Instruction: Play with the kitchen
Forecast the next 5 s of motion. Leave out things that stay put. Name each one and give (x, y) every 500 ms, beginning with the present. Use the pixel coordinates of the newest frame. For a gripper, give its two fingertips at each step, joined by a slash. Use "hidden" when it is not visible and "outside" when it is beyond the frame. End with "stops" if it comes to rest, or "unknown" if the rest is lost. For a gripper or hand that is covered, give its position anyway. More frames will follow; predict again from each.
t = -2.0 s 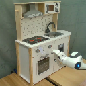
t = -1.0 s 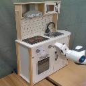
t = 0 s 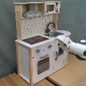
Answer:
gripper: (55, 39)/(58, 44) (56, 36)/(59, 40) (58, 33)/(61, 36) (58, 30)/(62, 33) (59, 27)/(63, 30) (59, 27)/(63, 28) (59, 26)/(63, 26) (58, 24)/(63, 23) (57, 22)/(62, 21) (55, 20)/(60, 19) (54, 19)/(58, 18)

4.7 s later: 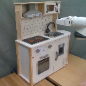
gripper: (55, 20)/(59, 19) (54, 18)/(58, 17) (53, 18)/(57, 16) (52, 16)/(57, 15) (51, 14)/(56, 13) (50, 14)/(54, 13) (48, 13)/(53, 12) (46, 12)/(51, 12) (45, 12)/(49, 11) (44, 11)/(47, 10) (48, 10)/(48, 10)

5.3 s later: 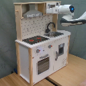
gripper: (48, 10)/(48, 10) (49, 10)/(49, 10) (51, 10)/(51, 10) (52, 10)/(52, 10) (52, 9)/(52, 9) (51, 7)/(54, 7) (51, 1)/(55, 1) outside outside outside/(50, 0) outside/(49, 1)

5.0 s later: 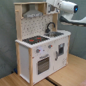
gripper: outside/(49, 1) outside/(48, 2) outside/(48, 4) (44, 0)/(48, 5) (45, 1)/(48, 6) (45, 2)/(49, 8) (46, 3)/(49, 10) (47, 4)/(49, 11) (47, 4)/(49, 11) (45, 4)/(47, 11) (44, 3)/(45, 11)

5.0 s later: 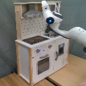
white toy microwave door: (53, 8) (53, 8) (53, 8) (53, 8) (54, 8) (55, 8) (56, 8) (57, 9) (58, 9) (59, 9) (60, 9)
gripper: (44, 3)/(45, 11) (43, 3)/(44, 11) (43, 7)/(43, 7) (46, 8)/(46, 8) (49, 8)/(49, 8) (53, 9)/(53, 9) (55, 8)/(55, 8) (56, 9)/(56, 9) (56, 9)/(56, 9) (57, 9)/(57, 9) (59, 10)/(59, 10)

